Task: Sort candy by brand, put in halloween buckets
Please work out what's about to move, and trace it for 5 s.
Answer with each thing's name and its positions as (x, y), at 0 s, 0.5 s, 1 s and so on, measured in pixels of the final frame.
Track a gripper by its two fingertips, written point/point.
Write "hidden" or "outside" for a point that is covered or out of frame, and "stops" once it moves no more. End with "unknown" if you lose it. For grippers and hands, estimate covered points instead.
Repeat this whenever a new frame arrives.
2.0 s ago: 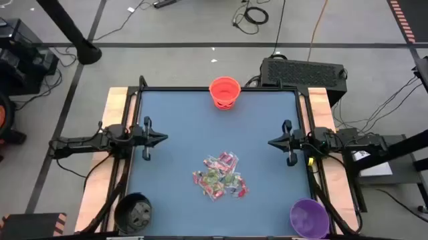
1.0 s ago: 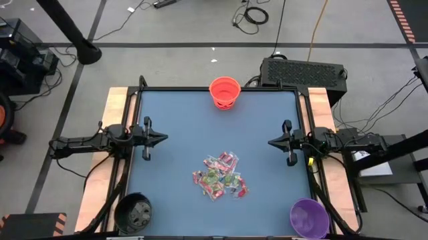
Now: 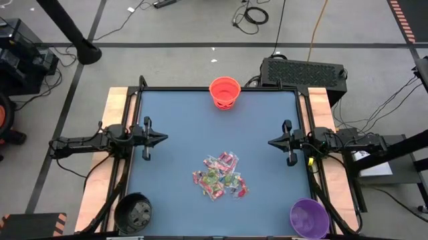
robot's left gripper: (168, 137)/(168, 138) (168, 137)/(168, 138) (168, 137)/(168, 138) (168, 137)/(168, 138) (168, 137)/(168, 138) (168, 137)/(168, 138) (168, 136)/(168, 137) (145, 119)/(145, 119) (158, 116)/(157, 116) (185, 134)/(185, 134) (187, 134)/(187, 134)
robot's right gripper: (268, 143)/(268, 143) (268, 143)/(268, 143) (268, 143)/(268, 143) (268, 143)/(268, 143) (268, 143)/(268, 143) (268, 143)/(268, 143) (268, 142)/(268, 142) (268, 142)/(268, 142) (268, 142)/(268, 142) (269, 142)/(269, 142) (289, 112)/(289, 112)

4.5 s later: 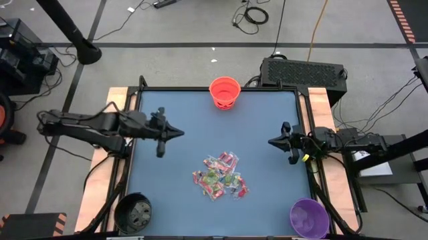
robot's left gripper: (185, 134)/(185, 134) (187, 134)/(187, 134) (187, 134)/(187, 134) (192, 139)/(192, 139) (196, 143)/(196, 145) (198, 163)/(198, 169) (195, 174)/(193, 180) stops
robot's right gripper: (269, 142)/(269, 142) (289, 112)/(289, 112) (245, 144)/(245, 144) (234, 157)/(234, 157) (231, 157)/(231, 157) (232, 159)/(232, 159) (231, 155)/(231, 155) stops

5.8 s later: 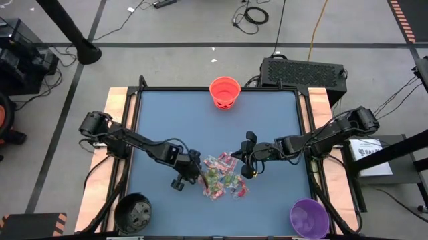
small pink wrapped candy: (199, 179) (201, 147) (202, 137) (203, 136) (203, 136) (204, 133) (200, 135) (192, 143) (202, 150) (210, 156) (213, 158)
robot's left gripper: (194, 176)/(193, 178) (200, 143)/(200, 145) (203, 134)/(202, 135) (203, 134)/(202, 136) (202, 132)/(203, 136) (205, 130)/(206, 134) (201, 132)/(202, 136) (187, 134)/(188, 139) (189, 131)/(190, 134) (209, 149)/(209, 154) (213, 150)/(212, 157)

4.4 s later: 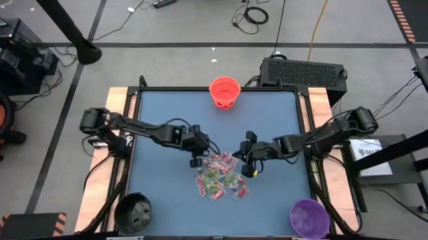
small pink wrapped candy: (210, 155) (212, 158) (214, 158) (214, 158) (209, 143) (194, 127) (185, 124) (187, 126) (183, 132) (159, 152) (147, 174)
robot's left gripper: (206, 147)/(207, 151) (212, 148)/(211, 156) (213, 151)/(211, 157) (212, 153)/(212, 156) (214, 141)/(213, 144) (193, 125)/(193, 129) (187, 124)/(187, 128) (191, 130)/(191, 134) (185, 135)/(185, 138) (157, 151)/(156, 154) (142, 181)/(141, 184)

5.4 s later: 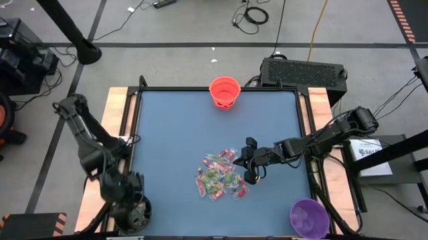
bright pink wrapped candy: (230, 155) (230, 155) (230, 155) (230, 155) (230, 155) (230, 155) (231, 156) (231, 157) (232, 153) (239, 137) (255, 118)
robot's left gripper: (134, 206)/(133, 209) (131, 212)/(131, 217) (132, 211)/(132, 216) (149, 185)/(148, 191) (169, 126)/(172, 132) (185, 132)/(186, 139) (192, 137)/(193, 144) stops
robot's right gripper: (233, 163)/(233, 163) (232, 161)/(232, 161) (232, 161)/(232, 161) (230, 161)/(230, 161) (229, 148)/(229, 146) (234, 151)/(234, 148) (234, 155)/(234, 149) (234, 154)/(234, 151) (235, 151)/(235, 151) (241, 136)/(241, 136) (258, 116)/(258, 116)

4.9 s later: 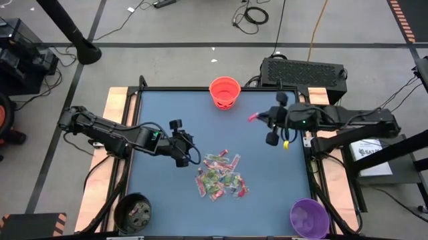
bright pink wrapped candy: (253, 117) (256, 123) (249, 131) (243, 135) (247, 123) (248, 121) (242, 121) (244, 116) (248, 115) (252, 137) (256, 159)
robot's right gripper: (255, 117)/(255, 117) (259, 121)/(259, 121) (252, 130)/(252, 130) (244, 136)/(244, 136) (250, 122)/(250, 122) (250, 120)/(250, 120) (246, 119)/(246, 119) (247, 115)/(247, 115) (251, 114)/(251, 114) (251, 121)/(251, 121) (252, 153)/(252, 153)

